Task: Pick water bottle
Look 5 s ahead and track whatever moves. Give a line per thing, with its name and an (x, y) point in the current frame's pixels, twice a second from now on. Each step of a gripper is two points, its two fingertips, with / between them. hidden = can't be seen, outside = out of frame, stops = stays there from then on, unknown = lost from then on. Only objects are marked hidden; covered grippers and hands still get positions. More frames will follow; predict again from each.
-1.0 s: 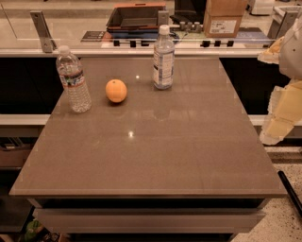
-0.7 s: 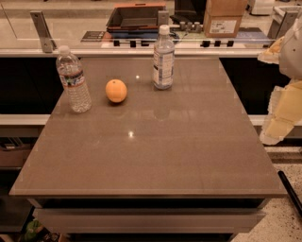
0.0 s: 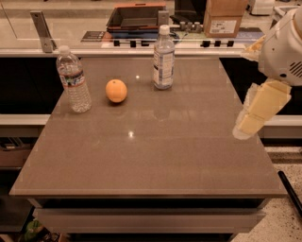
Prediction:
robot gripper: (239, 134)/(242, 54) (206, 127)/(218, 48) (179, 121)/(199, 46) (158, 116)/(183, 43) (140, 112)/(167, 38) (137, 111)/(163, 38) (124, 112)/(151, 44) (107, 112)/(135, 51) (90, 110)/(119, 53) (78, 108)/(109, 55) (71, 105)/(102, 56)

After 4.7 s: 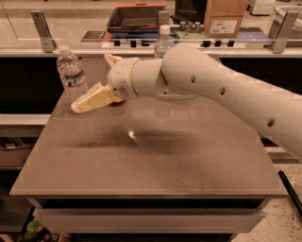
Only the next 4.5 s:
clear water bottle with red-trimmed label: (74, 80) (74, 80) (74, 80) (73, 80) (70, 81) (68, 82) (66, 83) (66, 78) (67, 63) (65, 51)
robot gripper: (75, 108)/(106, 56) (69, 104)/(101, 57) (62, 101)/(94, 56) (57, 96)/(85, 58) (59, 86)/(74, 65) (58, 85)/(71, 67) (56, 86)/(69, 68) (57, 81)/(70, 63) (59, 68)/(72, 47) (56, 57)/(70, 35)

